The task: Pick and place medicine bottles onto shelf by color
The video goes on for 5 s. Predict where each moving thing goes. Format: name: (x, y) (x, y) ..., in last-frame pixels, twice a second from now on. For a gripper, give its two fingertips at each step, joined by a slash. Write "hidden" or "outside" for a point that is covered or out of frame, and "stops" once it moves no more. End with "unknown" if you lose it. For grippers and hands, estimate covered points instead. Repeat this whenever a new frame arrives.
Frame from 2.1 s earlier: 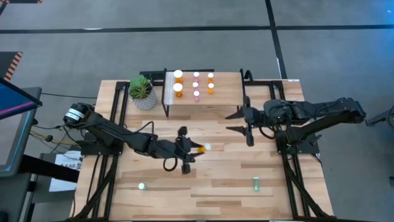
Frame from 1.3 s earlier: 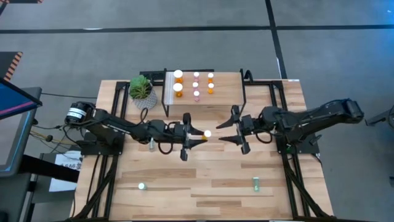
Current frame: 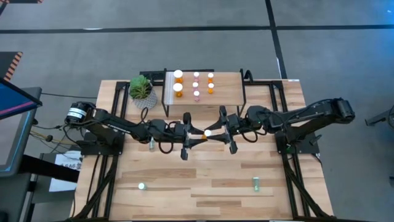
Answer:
small orange bottle with white cap: (206, 135) (207, 130) (208, 122) (208, 112) (209, 102) (211, 97) (214, 95) (215, 95) (213, 96) stops
robot's left gripper: (208, 135)/(208, 140) (208, 133)/(208, 139) (199, 120)/(202, 131) (184, 116)/(187, 127) stops
robot's right gripper: (207, 137)/(205, 130) (207, 136)/(205, 130) (211, 117)/(211, 111) (209, 99)/(211, 94) (206, 99)/(208, 95) (211, 99)/(212, 94) (213, 97)/(215, 92) (213, 96)/(215, 92) (210, 97)/(212, 92) stops

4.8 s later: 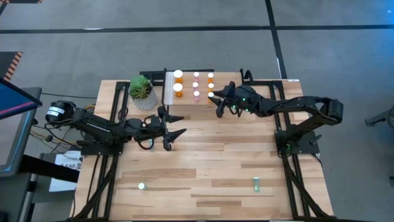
grey translucent bottle with white cap: (151, 146) (151, 146) (151, 146) hidden hidden hidden hidden hidden hidden hidden (195, 147)
robot's left gripper: (184, 119)/(187, 129) (185, 119)/(187, 129) (186, 124)/(189, 135) (185, 137)/(187, 148) (161, 137)/(168, 143) (149, 141)/(157, 145) (148, 145)/(157, 149) (148, 147)/(155, 150) (152, 146)/(155, 147) (182, 145)/(183, 147) (194, 148)/(194, 152)
robot's right gripper: (208, 98)/(211, 93) (211, 99)/(215, 92) (221, 123)/(222, 114) (234, 162)/(233, 151) (236, 173)/(236, 162) (238, 179)/(237, 168) (238, 179)/(237, 168) (238, 179)/(237, 168) (238, 179)/(237, 168) (238, 178)/(237, 166) (230, 167)/(230, 156)

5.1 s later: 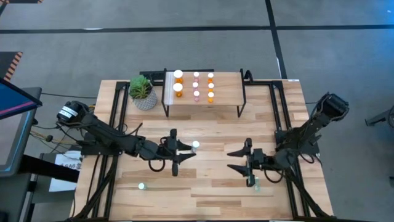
grey translucent bottle with white cap: (195, 147) (199, 146) (199, 144) (200, 138) (205, 137) (209, 136) (209, 137) (209, 140) (209, 141) (210, 139) (211, 138)
robot's left gripper: (195, 149)/(196, 153) (201, 149)/(200, 153) (202, 145)/(201, 150) (203, 140)/(202, 144) (203, 139)/(202, 143) (212, 136)/(212, 141) (213, 139)/(212, 144) (212, 142)/(211, 146) (212, 144)/(211, 148) (213, 140)/(212, 144) (213, 140)/(212, 144)
robot's right gripper: (228, 165)/(227, 154) (222, 160)/(220, 150) (219, 156)/(218, 145) (227, 150)/(224, 140) (230, 147)/(228, 137) (230, 143)/(229, 133) (235, 144)/(232, 134) (233, 140)/(231, 130) (225, 138)/(225, 128) (217, 139)/(216, 128) (212, 138)/(212, 126)

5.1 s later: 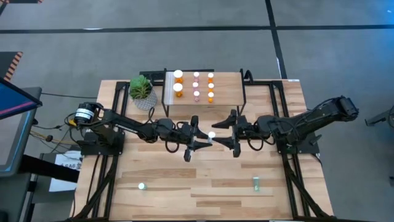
robot's right gripper: (212, 139)/(212, 126) (212, 139)/(212, 127) (213, 138)/(212, 130) (212, 137)/(212, 132) (212, 137)/(212, 132) (212, 137)/(212, 130) (212, 137)/(211, 127) (213, 140)/(211, 130) (205, 142)/(204, 132) (207, 141)/(206, 133) (207, 141)/(206, 135)

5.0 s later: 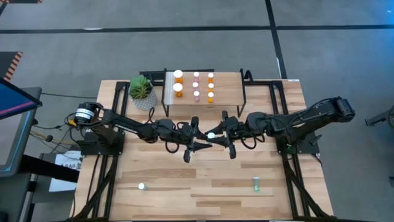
grey translucent bottle with white cap: (211, 139) (217, 121) (223, 103) (225, 82) (228, 76) (227, 77) (225, 79) stops
robot's left gripper: (213, 140)/(212, 145) (210, 131)/(210, 141) (196, 120)/(199, 130) (186, 117)/(188, 127) (186, 118)/(188, 128) (186, 117)/(188, 128) (186, 117)/(188, 128) (186, 117)/(189, 128) (187, 117)/(189, 127) (187, 117)/(189, 127) (187, 125)/(188, 137)
robot's right gripper: (207, 141)/(206, 135) (206, 137)/(206, 131) (217, 111)/(218, 105) (220, 79)/(223, 75) (223, 75)/(225, 72) (222, 76)/(225, 73) (221, 77)/(223, 73) (220, 77)/(223, 73) (222, 79)/(226, 74) (233, 89)/(236, 83) (244, 125)/(245, 119)

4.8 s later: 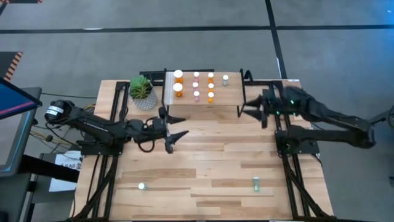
green translucent bottle with white cap: (256, 184) (256, 184) (256, 184) (256, 184) (256, 184) (256, 184) (256, 184) (256, 184) (256, 184) (248, 161) (240, 137)
robot's left gripper: (187, 119)/(189, 130) (185, 136)/(186, 147) (184, 137)/(185, 149) (185, 136)/(186, 148) (185, 137)/(186, 149) (185, 137)/(186, 148) (185, 136)/(186, 148) (184, 136)/(186, 148) stops
robot's right gripper: (242, 111)/(243, 105) (243, 145)/(245, 139) (247, 168)/(251, 163) (252, 178)/(257, 175) (255, 182)/(261, 179) (261, 182)/(266, 179) (257, 185)/(263, 183) (256, 185)/(262, 182) (256, 187)/(261, 185) (253, 185)/(256, 183) (236, 149)/(238, 145)

